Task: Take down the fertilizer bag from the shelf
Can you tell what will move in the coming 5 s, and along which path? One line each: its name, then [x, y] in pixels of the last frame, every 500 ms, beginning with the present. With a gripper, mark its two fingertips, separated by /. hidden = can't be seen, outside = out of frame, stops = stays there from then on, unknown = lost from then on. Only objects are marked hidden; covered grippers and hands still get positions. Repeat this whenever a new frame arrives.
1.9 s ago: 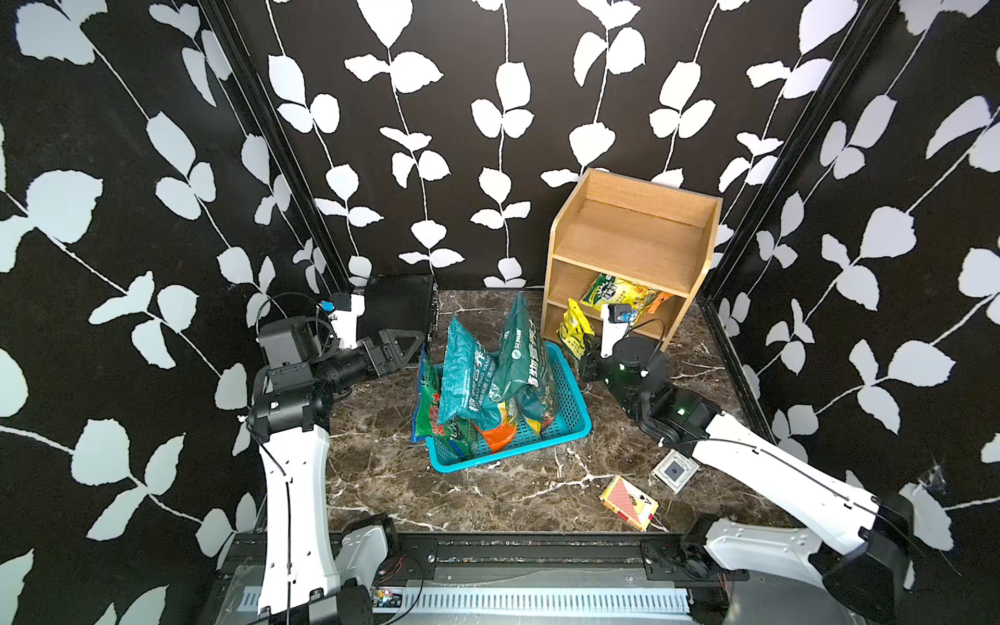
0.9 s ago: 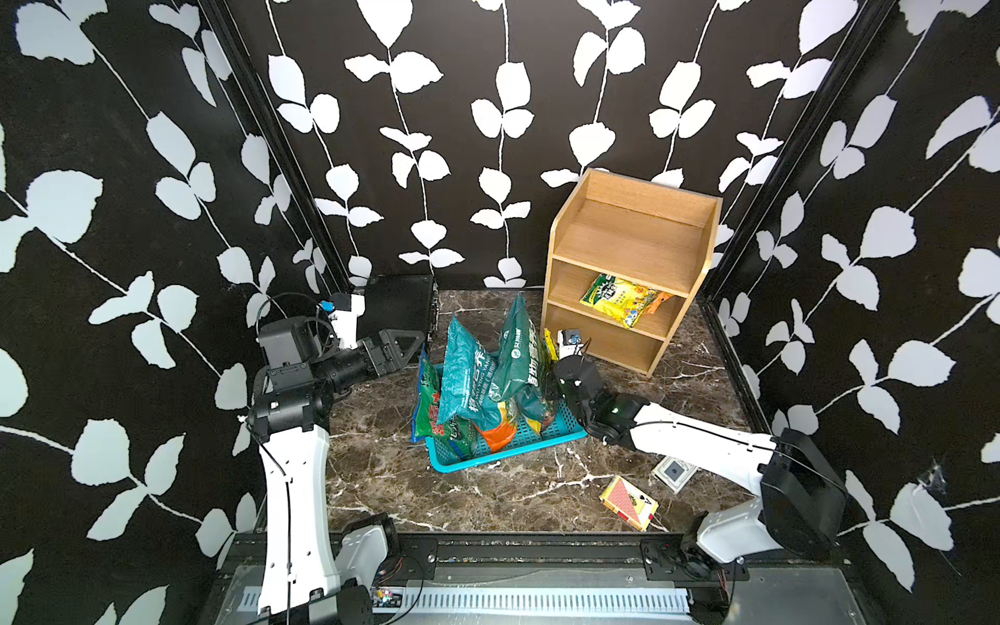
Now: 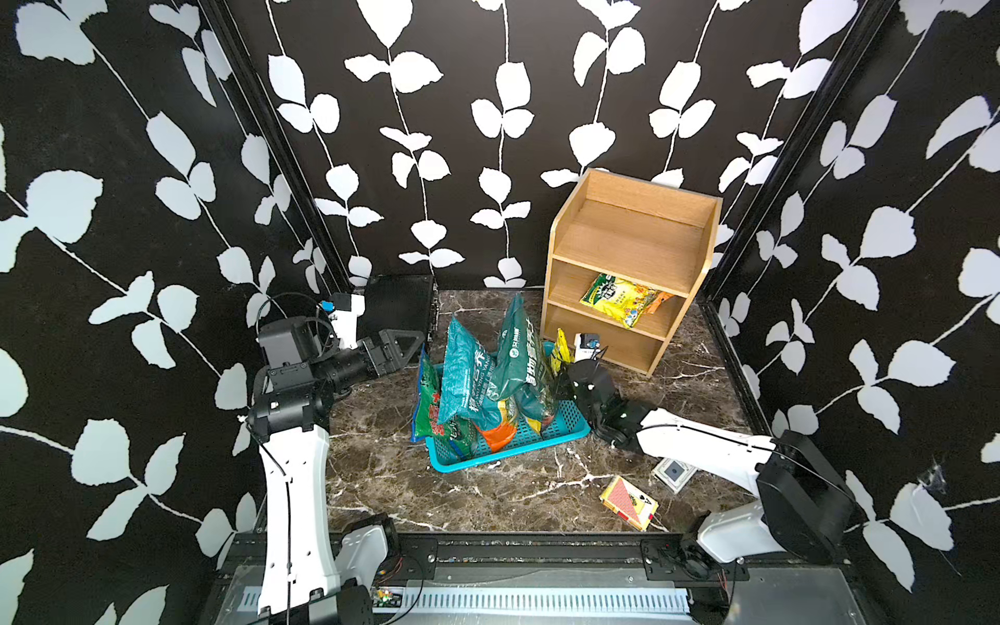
right gripper: [559, 367]/[566, 364] [548, 367]/[555, 364] [556, 378]/[566, 365] [586, 367]/[595, 353] [607, 349]/[620, 335] [610, 327]/[626, 313] [609, 320]/[628, 304] [611, 320]/[629, 302] [613, 319]/[632, 302] [617, 317]/[636, 302] [623, 313]/[630, 306]

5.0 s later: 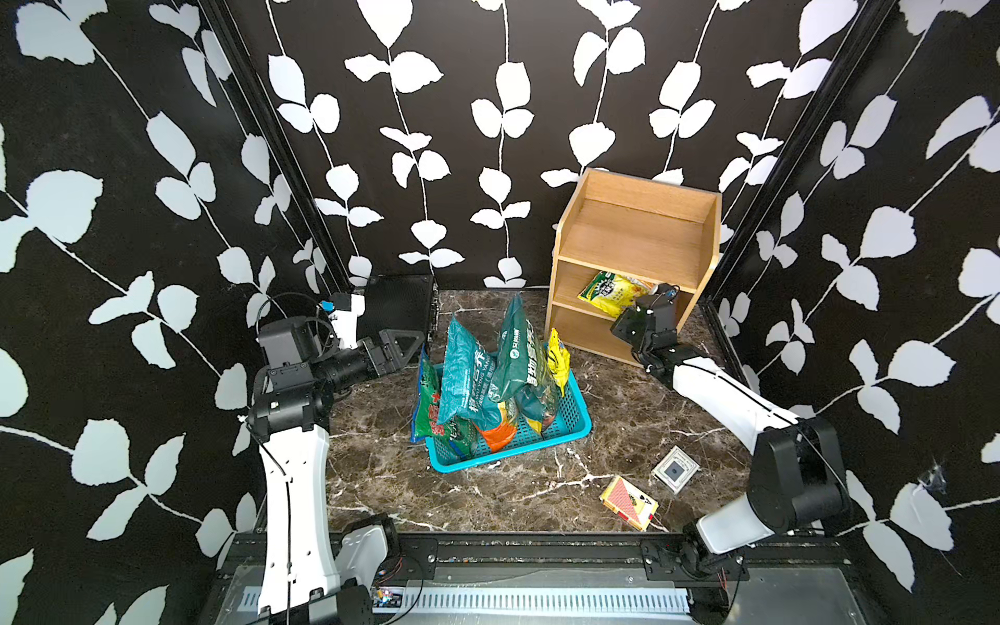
yellow and green fertilizer bag: [614, 295] [606, 308] [608, 306] [606, 307] [607, 304] [613, 313] [617, 343] [594, 386] [562, 406] [553, 403] [559, 411]
right gripper: [623, 312]/[630, 306] [620, 323]/[627, 316] [608, 323]/[619, 308] [616, 324]/[632, 307] [613, 324]/[626, 312] [617, 331]/[622, 325] [616, 351]/[618, 344] [593, 390]/[596, 384] [558, 413]/[562, 406] [545, 411]/[552, 405] [552, 416]/[564, 400]

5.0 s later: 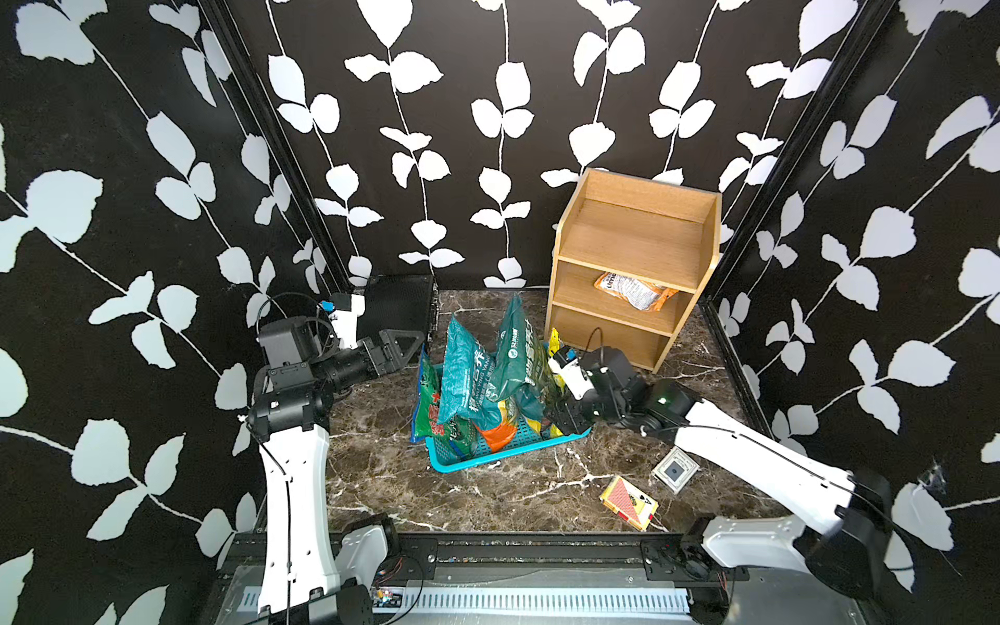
orange and white fertilizer bag: [634, 291] [634, 291] [634, 291] [635, 290] [635, 290] [636, 289] [637, 288] [639, 287] [639, 286] [630, 298] [620, 310]
right gripper: [552, 416]/[564, 400] [583, 400]/[585, 379] [607, 341]/[621, 324] [612, 320]/[626, 305] [619, 317]/[631, 302] [625, 313]/[636, 299] [629, 309]/[640, 295] [631, 305]/[642, 292] [633, 297]/[639, 291] [626, 305]/[632, 298] [618, 312]/[625, 305]

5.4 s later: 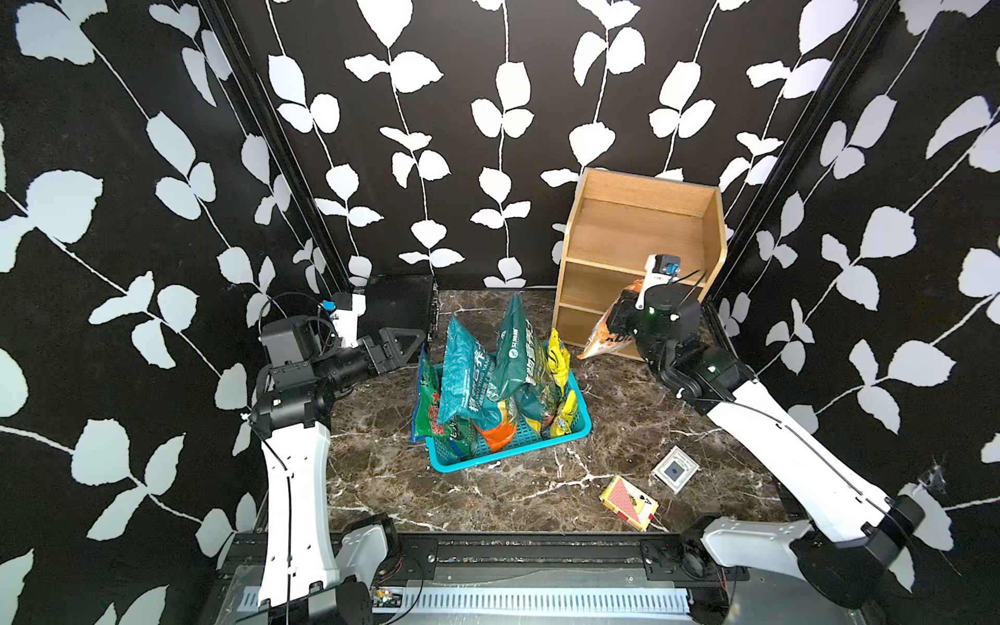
orange and white fertilizer bag: [612, 320] [579, 348] [546, 375] [523, 392] [513, 397] [512, 407] [509, 418] [512, 420] [519, 419] stops
left gripper: [425, 331]/[423, 337] [425, 331]/[423, 337] [425, 331]/[423, 337] [425, 331]/[423, 337] [425, 331]/[423, 337] [425, 331]/[423, 337] [425, 331]/[423, 337] [424, 332]/[423, 338] [411, 342]/[410, 347] [379, 364]/[381, 368] [347, 386]/[351, 389]
right gripper: [612, 319]/[619, 311] [581, 351]/[586, 344] [549, 384]/[554, 377] [520, 402]/[526, 396] [500, 407]/[507, 401] [496, 420]/[504, 414] [491, 434]/[503, 427] [490, 430]/[509, 420] [522, 417]/[543, 406] [589, 402]/[609, 395] [655, 387]/[674, 384]

